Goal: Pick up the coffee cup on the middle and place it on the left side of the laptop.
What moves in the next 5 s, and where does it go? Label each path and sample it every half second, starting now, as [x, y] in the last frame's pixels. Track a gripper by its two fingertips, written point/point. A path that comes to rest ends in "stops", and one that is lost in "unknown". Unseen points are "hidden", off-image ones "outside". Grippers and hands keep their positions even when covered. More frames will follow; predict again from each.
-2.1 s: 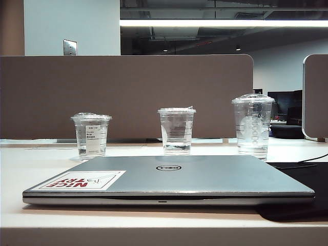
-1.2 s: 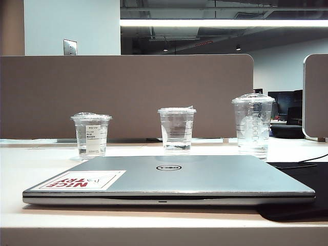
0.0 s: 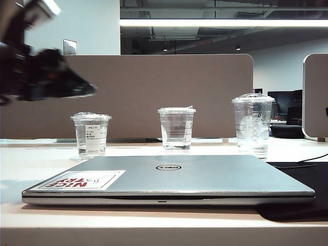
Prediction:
clear plastic cup with flat lid: [176, 131] [176, 131] [176, 131] [176, 131] [176, 131] [176, 131] [177, 131] [179, 129] [173, 94] [149, 57] [105, 66]
robot's left gripper: [81, 90]/[96, 89] [129, 116]/[152, 111] [150, 134]/[174, 132] [162, 141]/[185, 138] [164, 145]/[187, 142] [169, 136]/[191, 134] [172, 138]/[189, 136] [174, 135]/[191, 132] [171, 102]/[185, 97] [145, 68]/[159, 61] [92, 63]/[113, 59]

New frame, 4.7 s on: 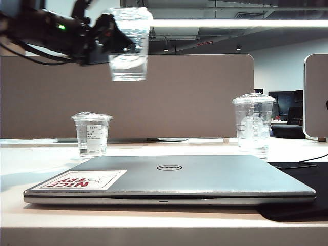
clear plastic cup with flat lid: [128, 44] [88, 82] [52, 110] [28, 130] [30, 140] [31, 142] [35, 142] [38, 142] stops
robot's left gripper: [123, 57]/[140, 50] [76, 86]/[99, 84] [20, 115]/[47, 111] [21, 141]/[47, 136] [22, 150]/[50, 146] [23, 145]/[55, 139] [9, 137]/[42, 128] [6, 108]/[38, 96] outside/[7, 78] outside outside

